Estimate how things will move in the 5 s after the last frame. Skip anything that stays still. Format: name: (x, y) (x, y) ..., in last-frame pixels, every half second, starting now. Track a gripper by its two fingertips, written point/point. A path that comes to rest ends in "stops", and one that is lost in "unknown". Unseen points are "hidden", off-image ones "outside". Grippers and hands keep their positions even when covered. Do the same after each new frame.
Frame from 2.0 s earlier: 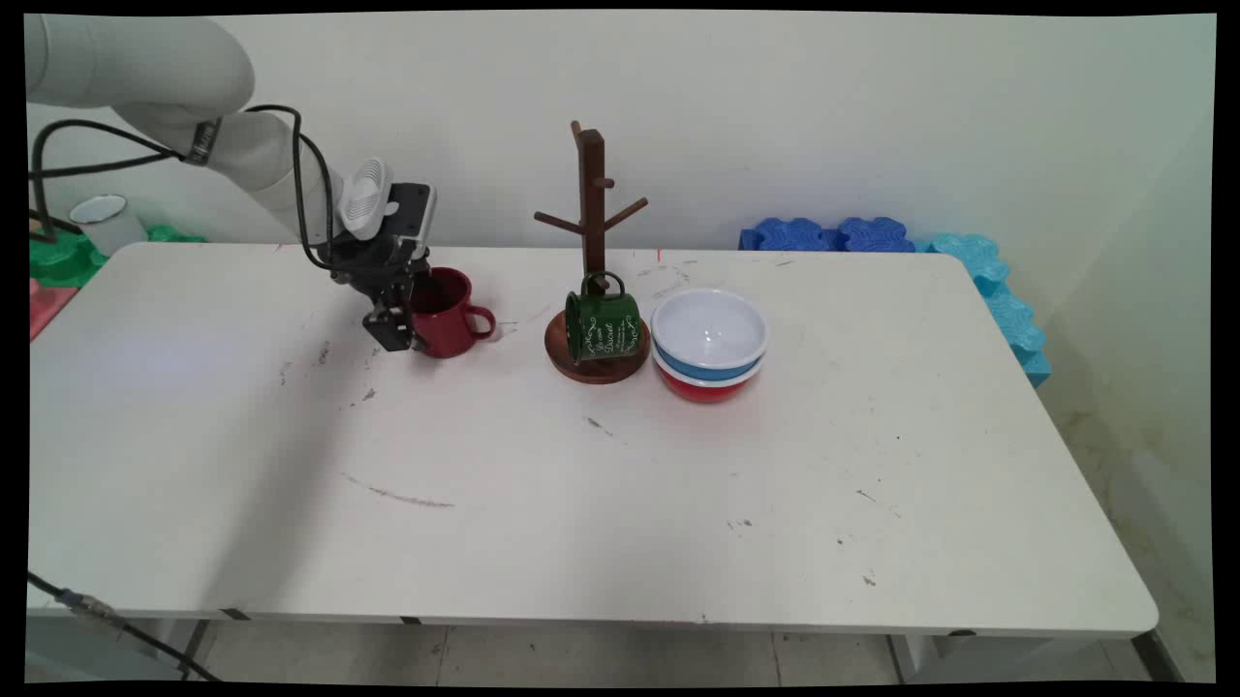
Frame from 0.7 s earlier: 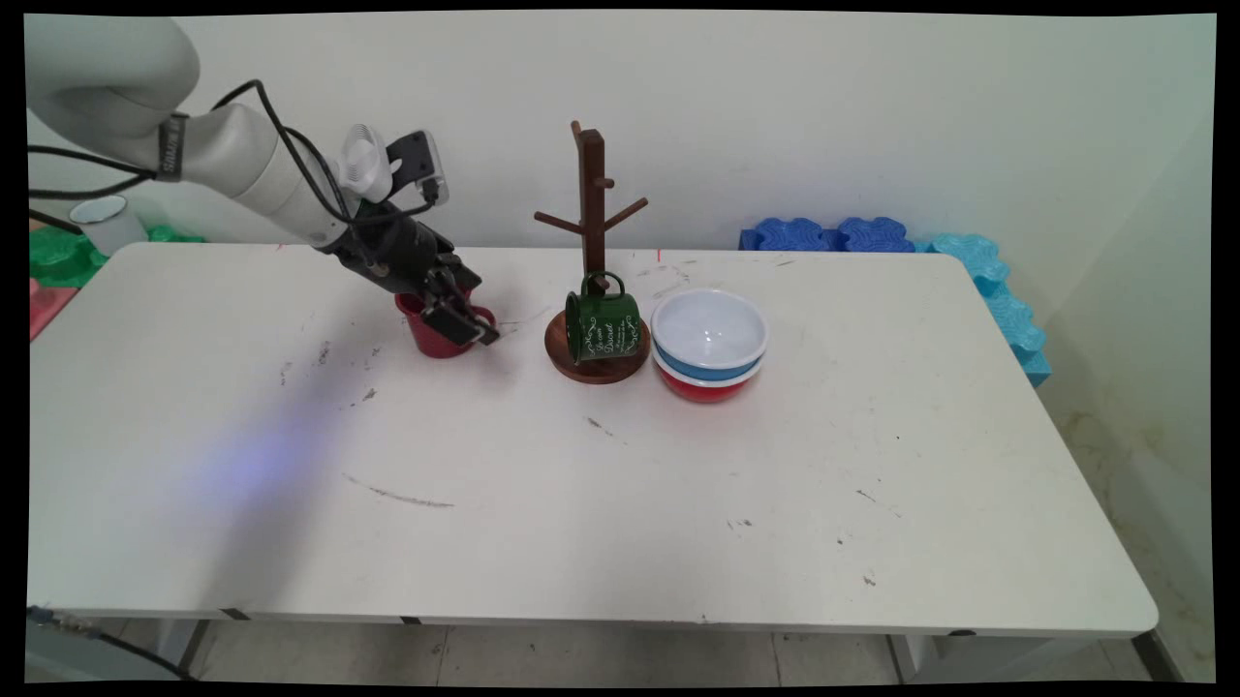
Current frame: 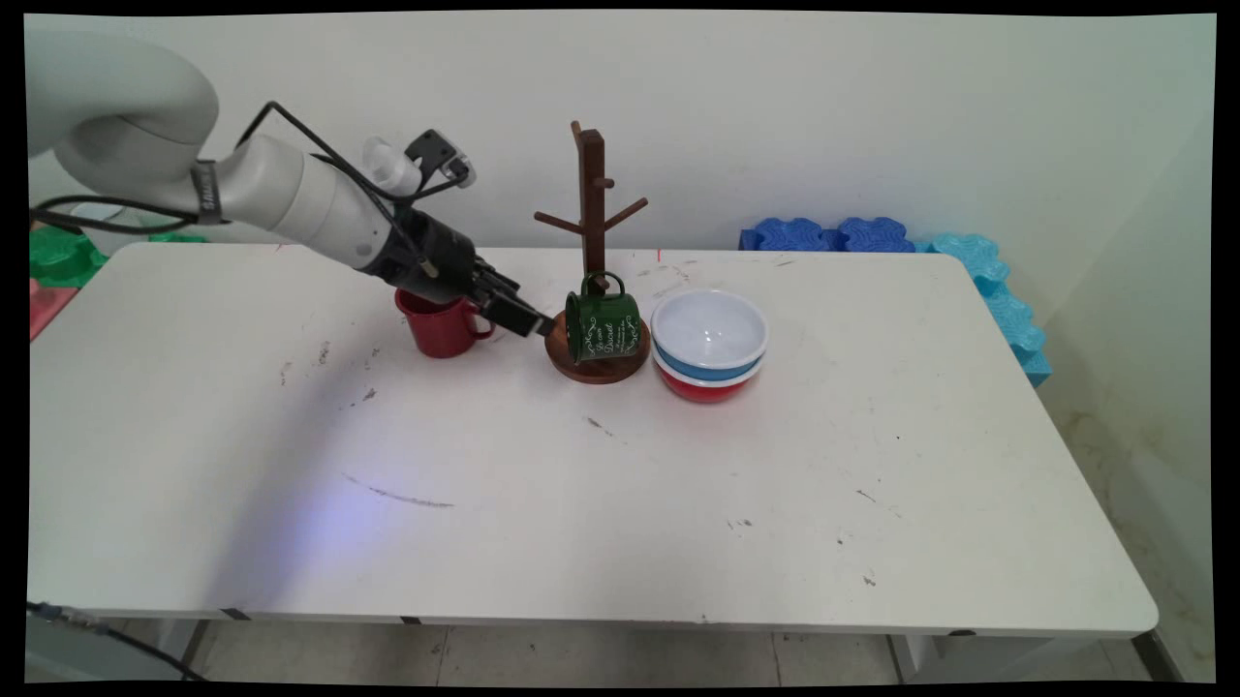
robot gripper: (550, 331)/(539, 316) (574, 331)/(564, 316) (603, 336)/(586, 319) (619, 341)/(598, 318) (626, 339)/(606, 318) (624, 333)/(613, 321) (619, 334)/(615, 326) (622, 339)/(618, 331) (621, 343)/(617, 334) (621, 346)/(617, 337) (611, 350)/(608, 340)

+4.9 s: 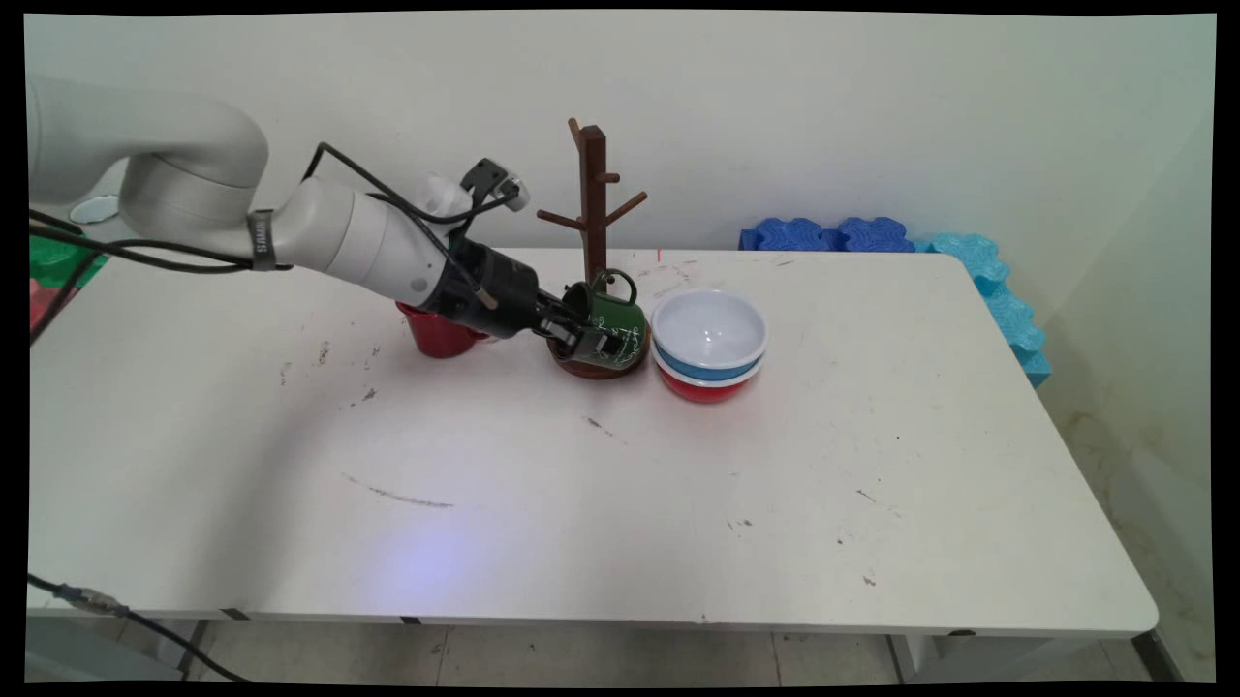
green mug: (604, 325) (574, 327) (543, 330) (504, 340) (476, 348) (457, 356) (438, 362) (428, 368) (422, 370) stops
robot gripper: (620, 348)/(616, 339) (585, 356)/(584, 345) (548, 363)/(550, 352) (501, 372)/(505, 360) (465, 380)/(471, 369) (442, 388)/(449, 376) (422, 393)/(430, 381) (412, 399)/(420, 387) (407, 401)/(415, 389) stops

